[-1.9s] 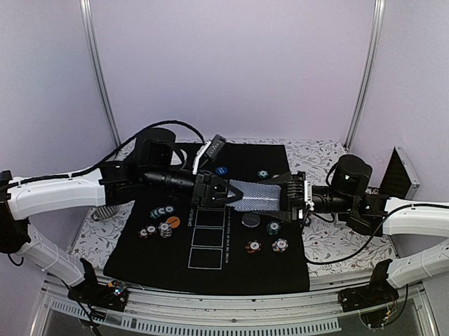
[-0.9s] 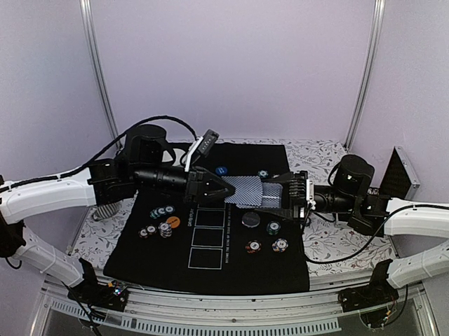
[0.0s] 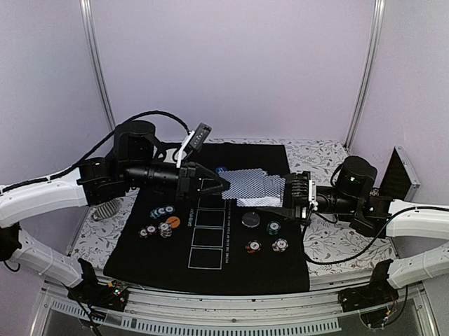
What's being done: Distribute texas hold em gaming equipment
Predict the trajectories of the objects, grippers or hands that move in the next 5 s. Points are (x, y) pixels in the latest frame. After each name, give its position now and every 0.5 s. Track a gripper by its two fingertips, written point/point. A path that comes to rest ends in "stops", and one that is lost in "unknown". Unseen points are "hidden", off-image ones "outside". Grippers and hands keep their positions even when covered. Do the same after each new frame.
blue patterned playing card: (242, 184) (244, 186) (246, 186) (245, 185) (245, 183) (248, 176) (251, 169) (255, 169) (260, 170) (261, 166) (261, 163)
blue patterned card deck: (262, 192) (262, 192) (263, 191) (263, 190) (263, 190) (264, 187) (266, 185) (269, 182) (272, 179) stops
blue patterned playing card: hidden hidden hidden hidden hidden hidden (262, 188) (266, 186) (270, 183) stops
left gripper: (230, 184)/(229, 188) (233, 184)/(232, 188) (236, 183)/(235, 187) (235, 182)/(234, 185) (234, 180)/(234, 184) (236, 173)/(235, 177) (238, 166)/(236, 170) (241, 166)/(240, 170) (246, 168)/(245, 171) (247, 164)/(246, 168) (248, 161)/(248, 165)
right gripper: (261, 178)/(257, 208) (261, 178)/(258, 208) (262, 178)/(258, 207) (262, 177)/(259, 205) (263, 176)/(259, 204) (264, 176)/(260, 203) (266, 175)/(261, 202) (270, 175)/(265, 200) (275, 175)/(269, 199) stops

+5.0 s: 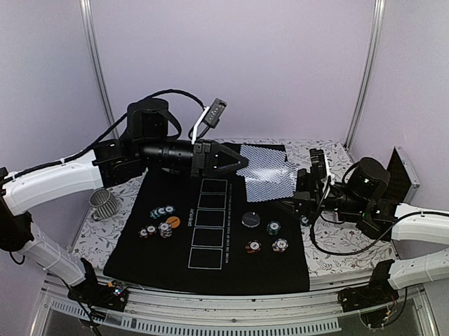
blue patterned playing card: (261, 163) (262, 163) (263, 164) (261, 171) (254, 191) (216, 190) (174, 189) (151, 199) (151, 208) stops
blue patterned card deck: (272, 177) (272, 174) (271, 171) (266, 174) (264, 193) (269, 192) (272, 190) (274, 188) (283, 188) (296, 195) (289, 196)
blue patterned playing card: (269, 186) (264, 191) (258, 191) (247, 196) (241, 245) stops
blue patterned playing card: hidden hidden hidden hidden hidden (256, 198) (220, 238) (204, 256) stops
blue patterned playing card: hidden hidden hidden hidden hidden (260, 196) (238, 223) (220, 268) stops
blue patterned playing card: hidden hidden hidden hidden hidden (262, 199) (248, 244) (242, 265) stops
blue patterned playing card: hidden hidden hidden hidden hidden (263, 193) (250, 204) (235, 240) (227, 247) stops
blue patterned playing card: hidden hidden hidden hidden hidden (262, 195) (243, 212) (245, 248) stops
blue patterned playing card: hidden hidden hidden hidden hidden hidden (235, 220) (235, 246) (229, 249) stops
left gripper: (248, 161)/(248, 165) (250, 160)/(248, 163) (250, 161)/(249, 165) (247, 168)/(246, 172) (244, 189)/(242, 192) (208, 189)/(207, 192) (168, 190)/(167, 193) (146, 197)/(145, 202) (148, 185)/(147, 196) (173, 173)/(176, 180) (252, 178)/(251, 181)
right gripper: (277, 175)/(272, 201) (280, 181)/(276, 201) (279, 187)/(275, 198) (269, 189)/(267, 197) (264, 200)/(258, 210) (270, 196)/(264, 205) (271, 193)/(265, 202) (273, 191)/(267, 200) (282, 190)/(275, 199) (294, 196)/(288, 204) (289, 197)/(283, 208)

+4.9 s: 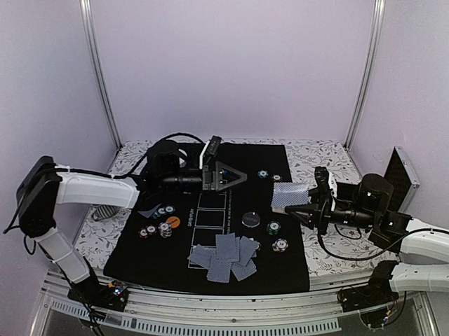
blue patterned card deck: (290, 197) (284, 195) (283, 194) (283, 195) (277, 200) (275, 205) (280, 206) (302, 212) (311, 227) (320, 243) (321, 244)
left gripper: (247, 176)/(246, 179) (268, 183)/(267, 187) (276, 189)/(275, 192) (276, 190)/(276, 193) (271, 191)/(270, 194) (269, 195)/(269, 198) (268, 196)/(268, 203) (249, 186)/(253, 195) (236, 182)/(237, 190) (223, 178)/(222, 185) (206, 190)/(205, 199)
right gripper: (290, 198)/(285, 209) (285, 195)/(279, 207) (283, 193)/(277, 207) (286, 184)/(276, 212) (290, 172)/(284, 203) (277, 204)/(277, 208) (283, 203)/(283, 207) (307, 207)/(310, 212) (318, 217)/(325, 225) (330, 227)/(340, 238) (299, 208)/(300, 213)

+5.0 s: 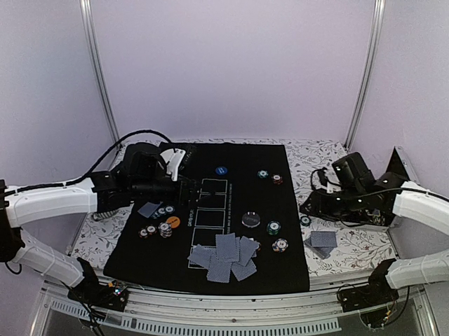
blue patterned playing card: (241, 247) (241, 247) (240, 247) (238, 249) (233, 252) (223, 260) (223, 261) (222, 261) (222, 261) stops
blue patterned playing card: (204, 256) (204, 256) (204, 256) (203, 258) (201, 261) (201, 268) (202, 268) (203, 267) (204, 267) (208, 265) (210, 264)
blue patterned playing card: (220, 268) (220, 268) (219, 268) (219, 268) (216, 270) (210, 281) (210, 281) (210, 281) (210, 281) (210, 282) (207, 290)
blue patterned playing card: (242, 265) (242, 265) (242, 265) (240, 267) (234, 270) (235, 279) (235, 278) (235, 278) (235, 278) (232, 280) (222, 285)
blue patterned playing card: (227, 247) (227, 247) (226, 247) (224, 246) (218, 246) (210, 249) (211, 249) (211, 249) (211, 249) (215, 244) (217, 240)
blue patterned playing card: (245, 251) (245, 251) (245, 251) (243, 253) (237, 257) (229, 268) (229, 268) (228, 268) (227, 268) (226, 272) (220, 273)
blue patterned playing card: (229, 249) (229, 249) (228, 249) (227, 249) (221, 249) (214, 258) (213, 258) (213, 258) (213, 258) (219, 253) (219, 251)
left gripper: (206, 189)/(205, 198) (204, 219)/(202, 229) (206, 234)/(202, 243) (208, 237)/(204, 245) (204, 251)/(202, 256) (211, 255)/(209, 258) (209, 258)/(206, 261) (197, 270)/(195, 275) (203, 279)/(200, 283) (210, 277)/(208, 281) (213, 276)/(211, 279)
right gripper: (300, 207)/(302, 212) (264, 225)/(268, 232) (249, 238)/(253, 243) (247, 242)/(251, 245) (238, 245)/(242, 249) (227, 251)/(231, 255) (223, 249)/(229, 254) (227, 255)/(231, 260) (232, 266)/(236, 269) (222, 268)/(225, 272) (217, 265)/(220, 270)

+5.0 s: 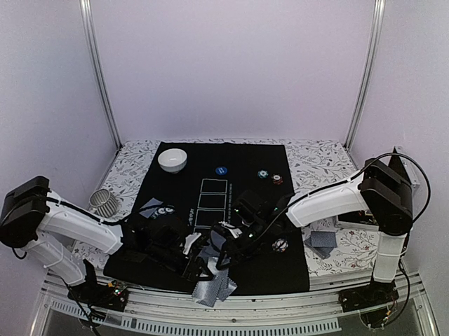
blue patterned playing card: (218, 260) (221, 260) (230, 258) (238, 255) (243, 252) stops
blue patterned playing card: (217, 240) (220, 238) (224, 235) stops
blue patterned playing card: (220, 273) (224, 270) (237, 272) (247, 268) (245, 254) (239, 244) (240, 248) (221, 188) (210, 168) (207, 172) (207, 174)
blue patterned playing card: (219, 251) (222, 253) (230, 253) (237, 252) (233, 237) (228, 226) (228, 235) (230, 250) (231, 255) stops
blue patterned playing card: hidden hidden (229, 260) (238, 258) (240, 250) (238, 245) (237, 249) stops
left gripper: (213, 276)/(211, 279) (210, 267)/(207, 271) (202, 243)/(197, 250) (204, 241)/(198, 248) (223, 247)/(219, 252) (236, 251)/(234, 254) (237, 254)/(234, 257) (220, 193)/(218, 197) (209, 172)/(208, 176) (207, 164)/(204, 172) (207, 176)/(205, 184)
right gripper: (217, 265)/(220, 270) (227, 264)/(230, 268) (240, 264)/(244, 267) (250, 260)/(254, 264) (248, 247)/(251, 250) (243, 237)/(246, 241) (249, 248)/(253, 252) (263, 239)/(268, 244) (267, 234)/(272, 239) (263, 234)/(269, 239) (251, 237)/(257, 242)

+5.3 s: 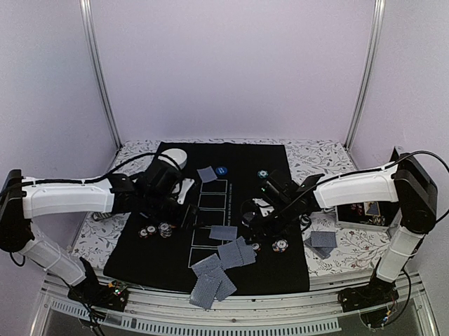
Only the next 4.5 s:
blue patterned playing card: (231, 255) (230, 256) (228, 257) (219, 261) (217, 259) (222, 252) (224, 247) (218, 238) (173, 221) (152, 218)
blue patterned playing card: (237, 252) (239, 255) (239, 259) (233, 268) (233, 269) (239, 264) (242, 257) (247, 252) (234, 227) (227, 213)
left gripper: (206, 221)/(202, 228) (206, 257)/(202, 262) (205, 288)/(202, 292) (206, 288)/(204, 292) (207, 284)/(204, 287) (210, 256)/(207, 262) (215, 238)/(212, 245) (210, 231)/(208, 235) (167, 216)/(165, 219) (146, 203)/(141, 215)
right gripper: (246, 238)/(251, 243) (240, 241)/(245, 245) (234, 244)/(238, 248) (223, 253)/(227, 256) (227, 255)/(230, 258) (231, 245)/(234, 249) (233, 238)/(236, 242) (239, 231)/(242, 237) (232, 208)/(235, 213) (228, 195)/(232, 200)

